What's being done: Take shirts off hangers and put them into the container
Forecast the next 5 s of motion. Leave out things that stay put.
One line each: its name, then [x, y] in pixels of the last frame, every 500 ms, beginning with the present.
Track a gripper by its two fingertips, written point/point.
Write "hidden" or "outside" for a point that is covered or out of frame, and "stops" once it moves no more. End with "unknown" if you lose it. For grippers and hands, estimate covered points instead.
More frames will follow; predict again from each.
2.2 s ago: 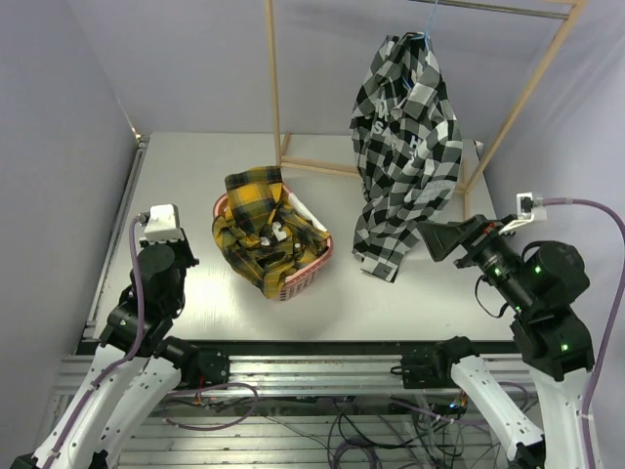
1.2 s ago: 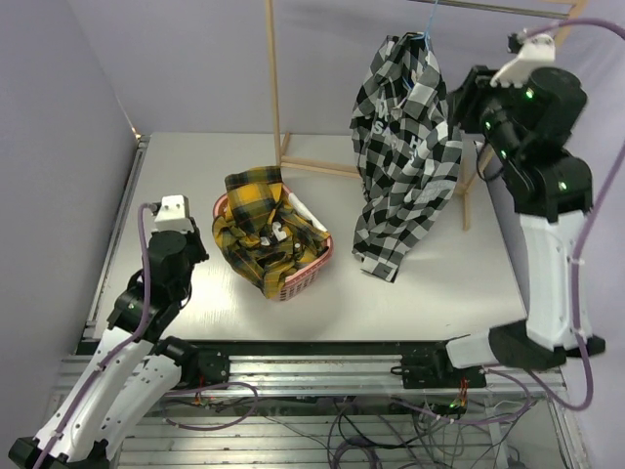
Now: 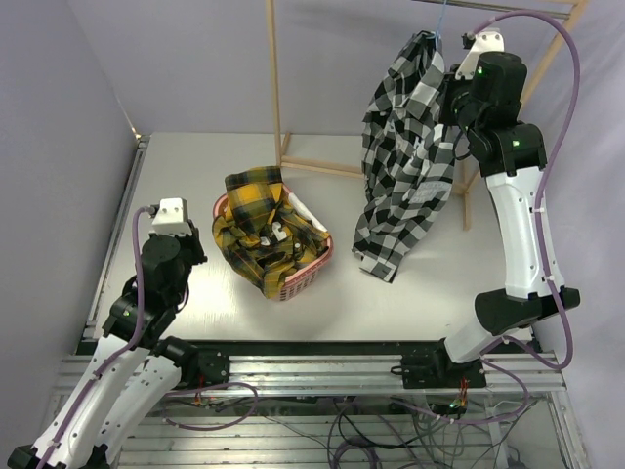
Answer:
black and white checkered shirt: [407, 158] [412, 156] [414, 158] [407, 158] [408, 155] [409, 152] [411, 135] [413, 159] [387, 218] [374, 248] [372, 255]
light blue wire hanger: [428, 78] [431, 74] [431, 76] [422, 79] [423, 78] [425, 73] [426, 60] [416, 83] [369, 169] [348, 199] [344, 203]
robot's left gripper: [190, 229]/[196, 229] [181, 229]/[206, 227] [198, 227]/[213, 228] [202, 227]/[217, 228] [202, 227]/[216, 228] [205, 227]/[214, 228] [203, 227]/[216, 228] [203, 221]/[231, 226] [222, 176]/[248, 191] [239, 164]/[262, 182] [253, 158]/[274, 177]
robot's right gripper: [444, 99]/[445, 99] [453, 75]/[454, 75] [465, 60]/[466, 60] [441, 89]/[465, 88] [439, 108]/[451, 107] [440, 104]/[442, 104] [451, 83]/[452, 83] [454, 123]/[456, 123] [413, 225]/[413, 224] [411, 243]/[411, 242] [406, 245]/[406, 244]

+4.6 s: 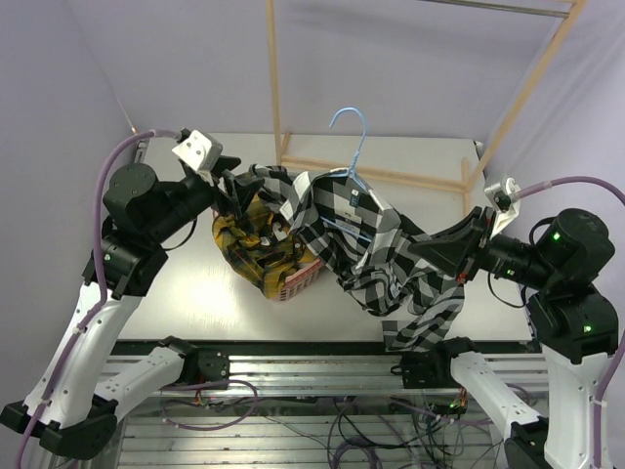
black and white checkered shirt: [373, 253] [371, 256] [366, 253] [367, 254] [367, 254] [378, 234] [392, 211] [410, 206] [420, 190] [416, 186] [411, 189]
light blue wire hanger: [346, 200] [343, 204] [337, 200] [338, 204] [339, 207] [342, 184] [349, 159] [392, 155] [395, 135] [388, 132] [378, 138]
robot's left gripper: [241, 161]/[263, 180] [259, 159]/[280, 179] [245, 173]/[268, 196] [265, 174]/[285, 197] [296, 187]/[296, 187] [297, 189]/[297, 189] [301, 152]/[301, 152] [339, 146]/[339, 146] [333, 144]/[333, 144] [330, 141]/[330, 141] [322, 148]/[322, 148]
robot's right gripper: [410, 243]/[410, 243] [404, 244]/[405, 244] [398, 236]/[399, 235] [396, 240]/[396, 239] [399, 239]/[400, 238] [404, 221]/[420, 211] [435, 195]/[463, 187] [430, 198]/[456, 191] [477, 197]/[509, 200] [417, 211]/[440, 203] [413, 195]/[422, 193]

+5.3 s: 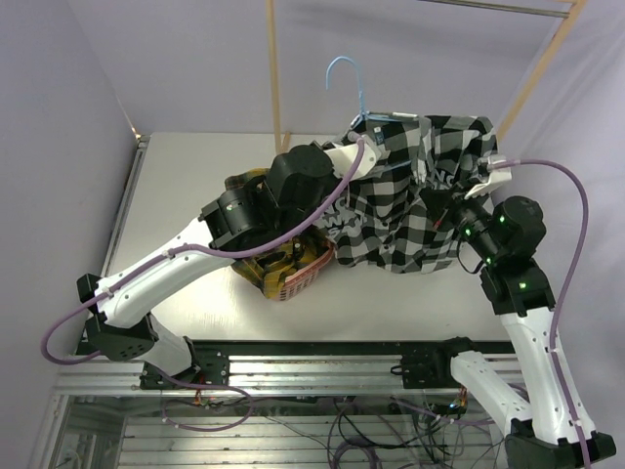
black and white checkered shirt: [407, 191] [399, 199] [398, 199] [393, 204] [395, 213] [397, 211] [399, 206] [401, 202] [386, 222] [371, 244] [363, 256]
light blue wire hanger: [370, 143] [370, 150] [368, 153] [356, 171] [350, 190] [351, 195] [354, 196] [356, 197] [364, 203] [371, 209] [372, 217]
robot's left gripper: [317, 157]/[317, 157] [317, 166]/[317, 166] [321, 168]/[321, 168] [303, 186]/[303, 186] [295, 211]/[295, 211] [295, 215]/[295, 215] [296, 221]/[296, 221] [299, 222]/[299, 222] [300, 225]/[300, 225] [321, 224]/[321, 224] [318, 229]/[318, 229]
robot's right gripper: [423, 191]/[423, 190] [405, 199]/[420, 192] [410, 191]/[411, 191] [469, 170]/[469, 171] [488, 137]/[489, 137] [488, 119]/[489, 119] [486, 113]/[487, 113] [487, 109]/[488, 110] [461, 114]/[474, 115] [467, 164]/[492, 156] [432, 211]/[450, 201]

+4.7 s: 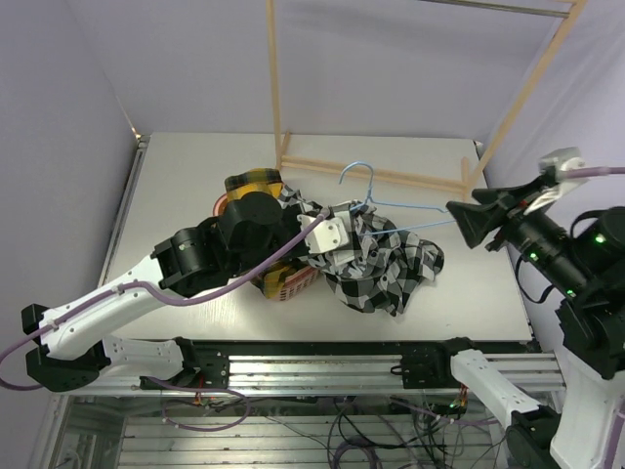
black and white checkered shirt: [363, 255] [363, 257] [363, 258] [370, 259] [375, 258] [375, 259] [372, 250] stops
light blue wire hanger: [375, 212] [369, 222] [368, 224] [399, 220] [436, 208] [462, 188] [468, 168] [467, 120] [484, 78] [490, 56] [490, 58]
robot's left gripper: [320, 224]/[320, 224] [317, 233]/[317, 233] [317, 235]/[317, 235] [330, 219]/[330, 219] [379, 183]/[382, 190] [352, 158]/[374, 185] [270, 204]/[280, 212] [247, 226]/[247, 226] [260, 233]/[260, 233] stops
robot's right gripper: [449, 200]/[471, 189] [425, 213]/[442, 202] [413, 229]/[427, 216] [427, 236]/[428, 235] [464, 220]/[466, 219] [488, 203]/[490, 202] [481, 186]/[482, 186] [471, 135]/[473, 135] [488, 94]/[490, 94] [495, 66]/[497, 66] [494, 66]/[496, 66]

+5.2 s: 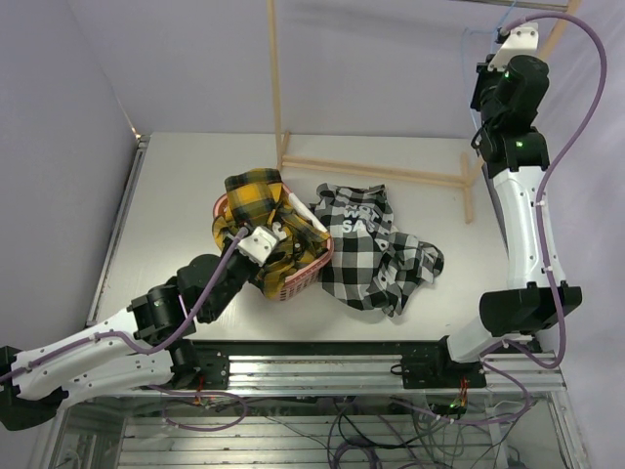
black and white checkered shirt: [372, 250] [372, 250] [372, 250] [372, 250] [372, 250] [372, 250] [372, 250] [372, 250] [371, 247] [369, 243] [345, 200]
light blue wire hanger: [489, 61] [488, 68] [492, 75] [499, 81] [496, 83] stops
wooden clothes rack: [402, 84] [406, 90] [409, 94] [412, 98] stops
robot's left gripper: [264, 235]/[264, 235] [265, 236]/[265, 236] [271, 240]/[271, 240] [270, 239]/[272, 241] [253, 230]/[271, 243] [254, 230]/[273, 244] [250, 230]/[269, 242] [251, 230]/[270, 242] [248, 230]/[266, 241] [250, 231]/[268, 242] [253, 233]/[268, 243]
robot's right gripper: [487, 79]/[489, 79] [480, 90]/[482, 90] [479, 108]/[480, 108] [466, 115]/[490, 116] [484, 143]/[520, 148] [431, 234]/[452, 235] [391, 266]/[415, 272] [372, 257]/[401, 262] [357, 246]/[387, 248] [363, 247]/[366, 247] [360, 187]/[361, 187]

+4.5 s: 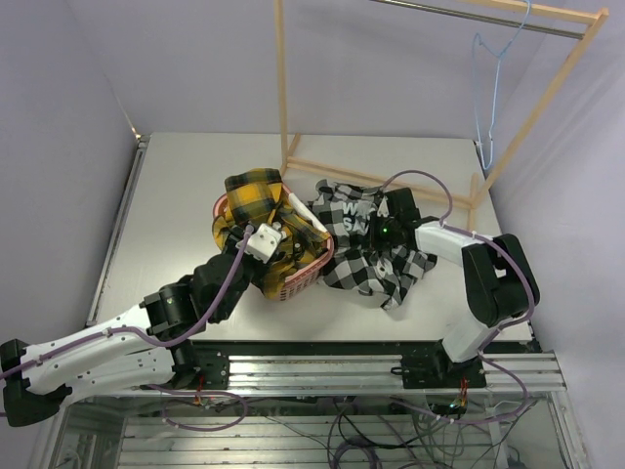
black and white checkered shirt: [369, 242] [343, 197] [317, 152] [294, 138] [297, 138] [302, 155] [285, 198] [288, 210] [277, 225] [270, 225] [267, 224]
robot's left gripper: [251, 232]/[268, 242] [253, 233]/[268, 243] [253, 234]/[268, 243] [227, 226]/[243, 232] [172, 226]/[189, 226] [173, 226]/[190, 225] [175, 226]/[192, 225] [175, 226]/[192, 225] [175, 226]/[192, 225] [176, 226]/[193, 225] [179, 226]/[197, 225]
robot's right gripper: [363, 246]/[365, 246] [359, 177]/[360, 177] [344, 103]/[346, 103] [300, 101]/[301, 100] [315, 83]/[316, 81] [331, 110]/[333, 109] [282, 145]/[283, 144] [273, 188]/[274, 187] [248, 235]/[249, 234] [244, 252]/[245, 252] [237, 258]/[241, 254]

